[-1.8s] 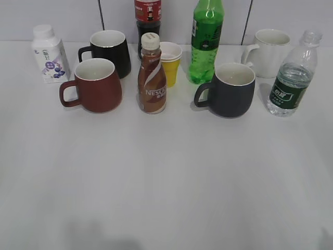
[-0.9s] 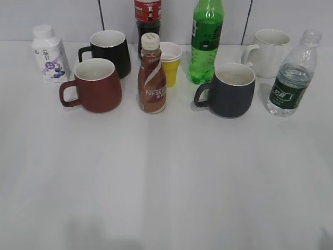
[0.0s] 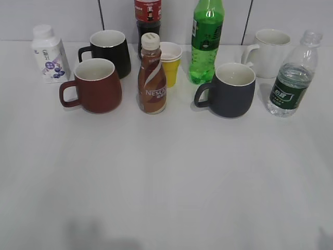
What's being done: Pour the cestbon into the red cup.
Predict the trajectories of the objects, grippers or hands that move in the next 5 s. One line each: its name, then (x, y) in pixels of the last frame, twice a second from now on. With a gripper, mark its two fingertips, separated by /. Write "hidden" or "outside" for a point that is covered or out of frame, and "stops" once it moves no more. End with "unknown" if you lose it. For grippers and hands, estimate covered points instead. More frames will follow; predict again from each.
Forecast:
robot's left gripper: outside outside outside (25, 90)/(47, 90) (48, 104)/(68, 105) (49, 98)/(69, 99) (51, 97)/(71, 98) (48, 94)/(67, 95) (57, 86)/(75, 87) (68, 82)/(80, 83) (76, 80)/(78, 81)

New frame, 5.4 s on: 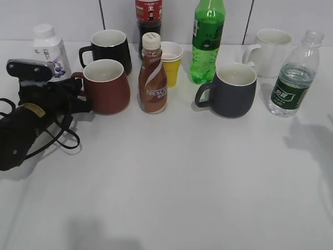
red mug: (104, 86) (105, 90) (106, 93) (106, 94) (108, 95) (109, 96) (113, 96) (114, 95) (109, 94) (104, 92) (98, 91)
robot's left gripper: (76, 84)/(79, 85) (77, 89)/(83, 90) (76, 89)/(85, 91) (79, 85)/(89, 88) (78, 83)/(91, 88) (79, 84)/(93, 89) (91, 80)/(101, 86) (96, 80)/(98, 82) (86, 81)/(88, 82) (68, 75)/(71, 76) (69, 68)/(72, 70)
robot's right gripper: outside outside outside outside outside outside outside outside outside (290, 82)/(319, 78) (275, 84)/(298, 81)

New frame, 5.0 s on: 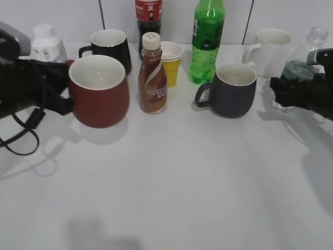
red mug: (98, 91) (132, 113) (158, 133) (175, 147) (181, 148) (182, 143) (183, 138) (187, 130) (190, 123) (191, 123) (194, 124)
clear Cestbon water bottle: (298, 73) (302, 72) (291, 75) (277, 79) (267, 77) (257, 72) (248, 67) (248, 61) (247, 56) (246, 49) (245, 46)
robot's left gripper: (73, 70)/(76, 71) (117, 86)/(119, 89) (136, 92)/(138, 95) (168, 103)/(169, 106) (165, 102)/(166, 105) (167, 102)/(169, 105) (170, 99)/(171, 101) (173, 94)/(175, 96) (173, 89)/(175, 91) (174, 92)/(176, 94) (175, 84)/(177, 87)
robot's right gripper: (276, 83)/(297, 81) (278, 84)/(298, 81) (263, 87)/(282, 76) (249, 100)/(265, 84) (218, 99)/(231, 78) (219, 90)/(232, 66) (229, 84)/(242, 57) (230, 81)/(241, 53) (230, 67)/(241, 38) (229, 54)/(240, 24) (229, 54)/(239, 24)

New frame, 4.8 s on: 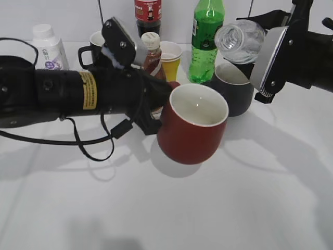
red mug: (192, 123) (198, 127) (202, 131) (197, 134) (193, 135) (194, 135) (195, 138) (195, 143) (196, 147) stops
clear Cestbon water bottle: (246, 44) (244, 49) (243, 54) (240, 61) (235, 74) (234, 75) (235, 74) (235, 74) stops
robot's left gripper: (174, 90)/(176, 93) (175, 83)/(177, 86) (181, 97)/(183, 99) (179, 101)/(181, 103) (174, 103)/(176, 105) (175, 103)/(177, 105) (178, 104)/(180, 106) (181, 111)/(183, 113) stops
robot's right gripper: (229, 54)/(239, 24) (229, 55)/(237, 25) (229, 57)/(235, 27) (227, 62)/(232, 32) (222, 78)/(225, 50) (221, 75)/(223, 47) (222, 73)/(222, 47) (222, 71)/(221, 46) (223, 69)/(221, 44) (225, 67)/(223, 42) (224, 64)/(222, 39)

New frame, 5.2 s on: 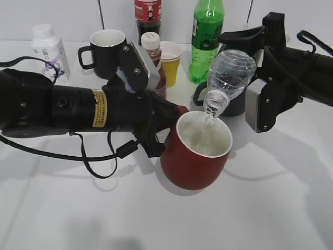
red mug: (196, 149) (196, 149) (196, 149) (192, 138) (185, 111) (161, 90) (129, 72) (99, 68) (82, 73) (85, 81) (86, 85)
clear Cestbon water bottle: (234, 71) (234, 71) (234, 70) (236, 56) (243, 26) (256, 13) (273, 8) (291, 22) (304, 41) (305, 52) (305, 50)
robot's left gripper: (182, 113)/(184, 116) (182, 113)/(183, 116) (182, 113)/(183, 116) (182, 108)/(183, 110) (169, 86)/(171, 87) (141, 51)/(143, 52) (108, 44)/(110, 46) (54, 54)/(56, 55) (56, 64)/(58, 64) (62, 74)/(65, 74) (60, 71)/(63, 72)
robot's right gripper: (224, 64)/(222, 39) (224, 63)/(222, 38) (224, 62)/(222, 38) (221, 64)/(224, 36) (215, 51)/(229, 22) (227, 1)/outside (254, 4)/outside (279, 28)/(305, 25) (287, 52)/(312, 50) (284, 64)/(309, 61) (284, 63)/(308, 60)

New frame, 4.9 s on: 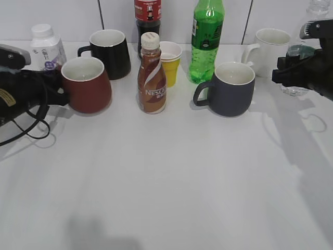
red mug: (86, 85) (87, 86) (90, 87) (93, 86) stops
clear Cestbon water bottle: (305, 51) (305, 50) (304, 49) (302, 52) (297, 59) (292, 69) (292, 73) (291, 73) stops
robot's left gripper: (61, 73)/(63, 73) (63, 76)/(65, 77) (60, 72)/(70, 74) (62, 72)/(72, 75) (39, 67)/(51, 69) (1, 40)/(15, 41) outside outside outside outside outside
robot's right gripper: (284, 63)/(308, 60) (283, 62)/(308, 60) (282, 62)/(306, 59) (282, 62)/(306, 59) (277, 70)/(301, 68) (273, 77)/(295, 75) (274, 80)/(297, 79) (271, 82)/(293, 80) (264, 87)/(294, 86) (271, 93)/(303, 92) (302, 117)/outside

